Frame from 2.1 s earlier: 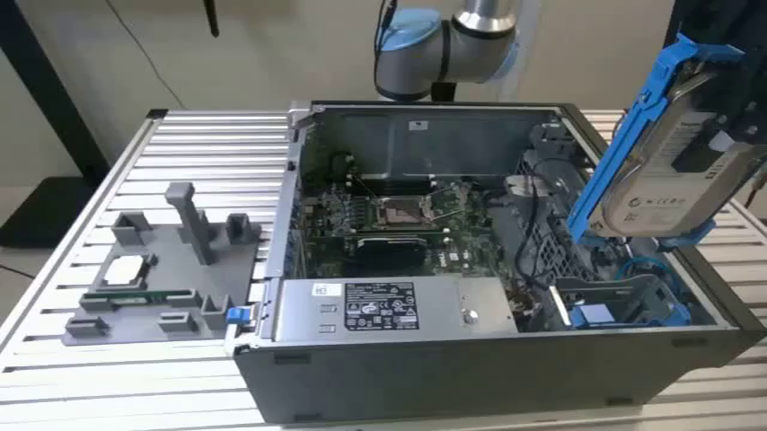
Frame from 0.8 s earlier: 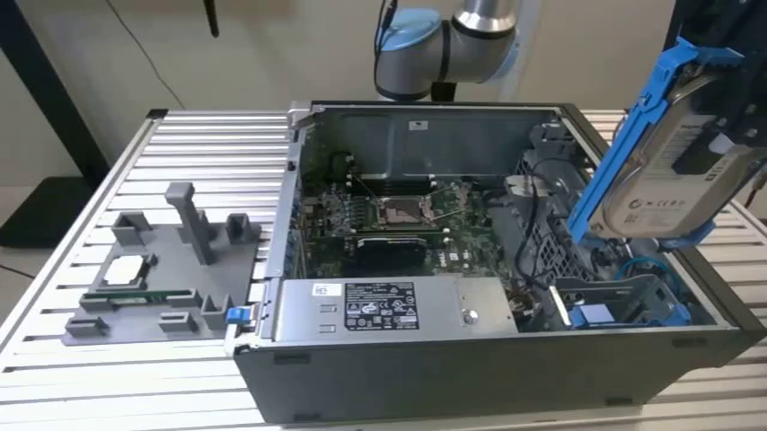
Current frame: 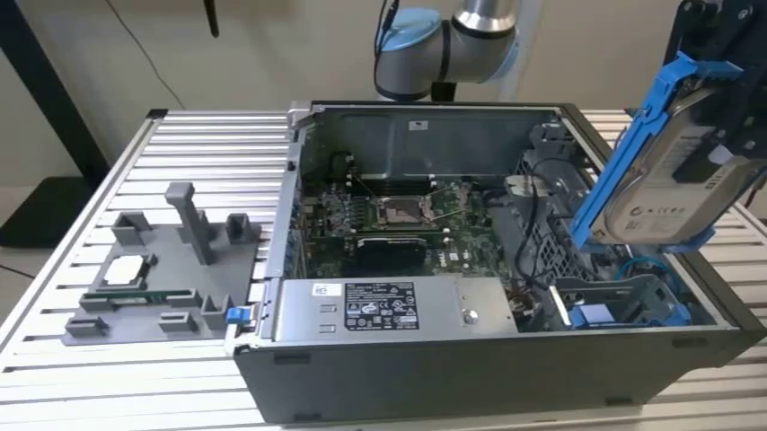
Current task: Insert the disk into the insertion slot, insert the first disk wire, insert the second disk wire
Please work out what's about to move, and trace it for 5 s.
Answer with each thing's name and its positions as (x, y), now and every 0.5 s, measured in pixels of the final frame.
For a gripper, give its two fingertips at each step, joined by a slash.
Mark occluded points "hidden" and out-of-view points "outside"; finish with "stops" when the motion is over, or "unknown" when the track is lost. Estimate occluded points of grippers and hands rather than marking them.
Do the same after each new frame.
hard disk in blue caddy: (681, 163) (675, 170) (669, 178) (664, 185) (660, 193) (656, 201) (653, 208) (649, 215) (645, 221) (641, 227) (637, 233)
gripper: (670, 180)/(670, 180) (668, 186)/(668, 186) (665, 193)/(665, 193) (663, 200)/(663, 200) (660, 207)/(660, 207) (658, 213)/(658, 213) (655, 219)/(655, 219) (653, 225)/(653, 225) (649, 230)/(649, 230) (646, 236)/(646, 236) (642, 241)/(642, 241)

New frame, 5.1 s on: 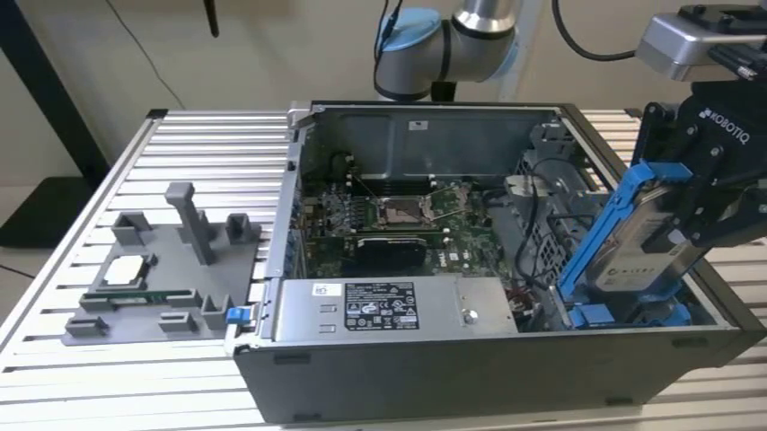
hard disk in blue caddy: (636, 235) (633, 240) (629, 246) (626, 251) (624, 254) (623, 257) (607, 289) (596, 312) stops
gripper: (642, 242)/(642, 242) (639, 246)/(639, 246) (635, 251)/(635, 251) (630, 257)/(630, 257) (626, 262)/(626, 262) (626, 263)/(626, 263) (610, 222)/(659, 292) (611, 222)/(659, 291) (613, 218)/(663, 288) (619, 209)/(671, 279) (617, 201)/(669, 270)

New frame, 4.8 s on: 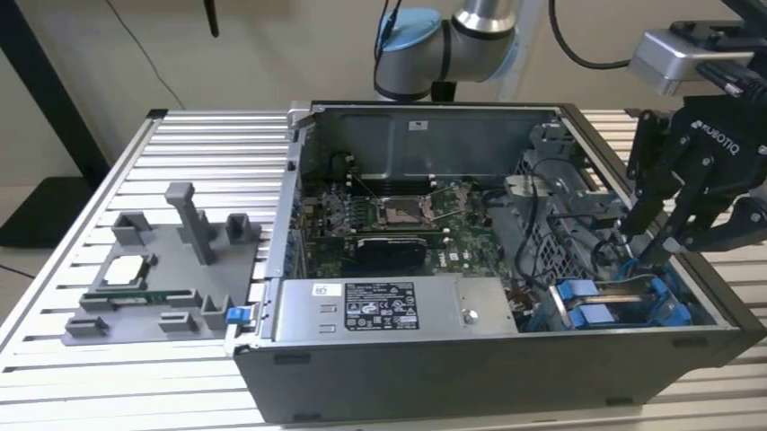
gripper: (620, 204)/(672, 274) (611, 195)/(660, 261) (601, 187)/(648, 250) (593, 184)/(639, 246) stops

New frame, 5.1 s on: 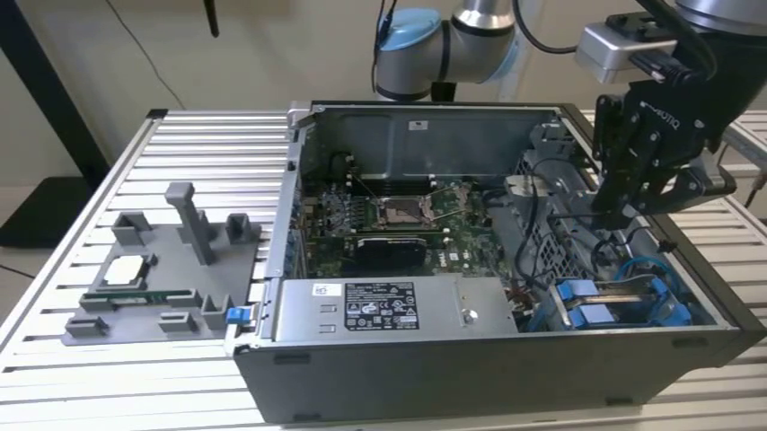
gripper: (589, 183)/(638, 245) (588, 185)/(637, 246) (586, 186)/(634, 248) (585, 186)/(633, 248) (602, 224)/(602, 224) (601, 224)/(601, 224) (601, 224)/(601, 224) (601, 224)/(601, 224) (601, 224)/(601, 224) (603, 226)/(603, 226) (607, 232)/(607, 232)

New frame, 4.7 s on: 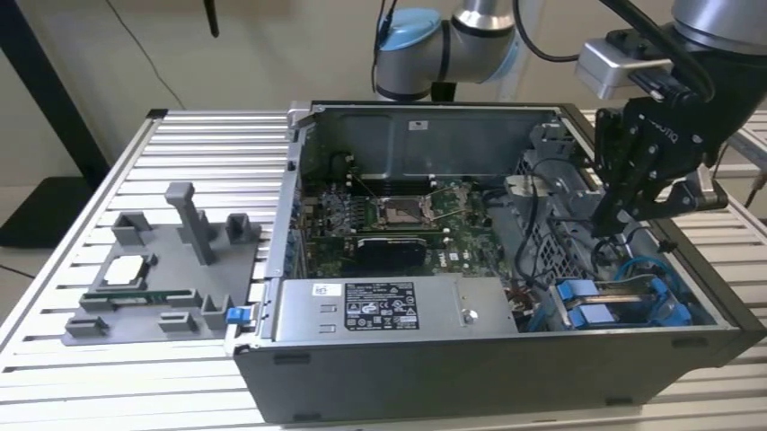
black disk wire: (596, 226) (599, 231) (603, 235) (606, 238) (611, 242) (613, 244) stops
gripper: (604, 228)/(604, 228) (609, 235)/(609, 235) (616, 241)/(616, 241) (624, 248)/(624, 248) (632, 255)/(632, 255) (637, 259)/(637, 259) (638, 263)/(638, 263) (636, 266)/(636, 266) (634, 268)/(634, 268) (638, 270)/(638, 270) (641, 270)/(641, 270)

